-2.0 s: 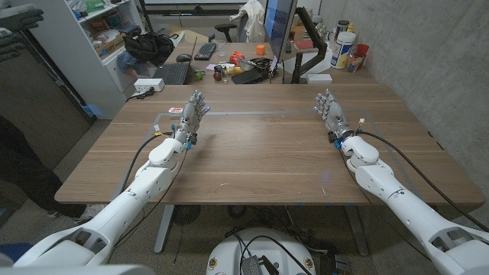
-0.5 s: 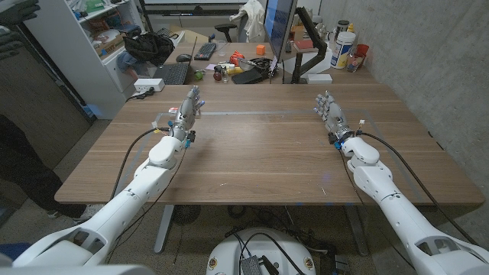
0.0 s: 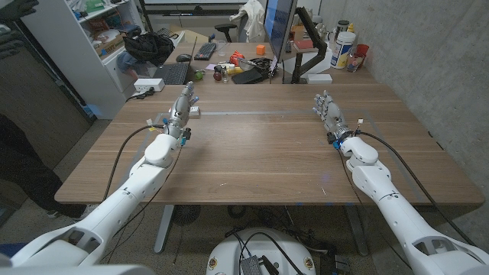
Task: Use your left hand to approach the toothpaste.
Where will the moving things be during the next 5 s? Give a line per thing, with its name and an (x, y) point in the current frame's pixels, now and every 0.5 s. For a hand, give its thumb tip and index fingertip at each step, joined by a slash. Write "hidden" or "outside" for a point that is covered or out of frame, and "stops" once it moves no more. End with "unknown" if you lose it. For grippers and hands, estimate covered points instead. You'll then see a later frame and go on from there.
left robot hand: (198, 98)/(190, 82) (193, 93)/(187, 77) (187, 88)/(183, 72) (183, 83)/(180, 66) (180, 74)/(177, 61) (177, 64)/(174, 56) (176, 56)/(172, 50) (175, 53)/(171, 46) (173, 51)/(167, 43) stops
gloved human hand on the left: (8, 30)/(19, 35) (8, 29)/(19, 35) (8, 28)/(19, 34) (8, 28)/(18, 33) (8, 27)/(17, 33) (7, 27)/(15, 32) (5, 27)/(12, 32) (2, 27)/(8, 32) outside outside (3, 24)/(9, 30)

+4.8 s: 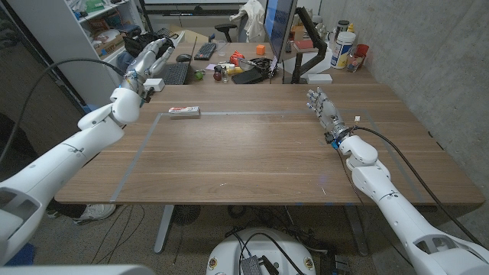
left robot hand: (171, 49)/(166, 40) (172, 50)/(166, 40) (172, 52)/(165, 42) (172, 55)/(165, 45) (173, 57)/(167, 48) (176, 60)/(170, 52) (180, 63)/(173, 55) (180, 66)/(175, 59) (181, 69)/(177, 63) (181, 71)/(177, 65) (181, 74)/(177, 68)

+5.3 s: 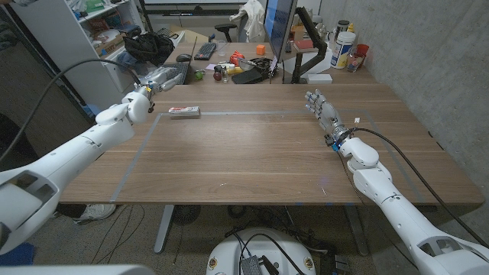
left robot hand: (181, 75)/(176, 70) (181, 77)/(176, 72) (181, 78)/(176, 74) (182, 80)/(176, 75) (183, 82)/(177, 77) (185, 84)/(177, 79) (186, 85)/(177, 81) (186, 87)/(176, 82) (186, 90)/(179, 86) (185, 92)/(179, 87) (184, 93)/(179, 89)
gloved human hand on the right: outside outside outside (48, 2)/(59, 0) (53, 3)/(64, 1) (59, 4)/(70, 1) (61, 6)/(72, 3) (63, 8)/(73, 5) (64, 9)/(74, 8) (65, 11)/(75, 9) (66, 13)/(76, 11)

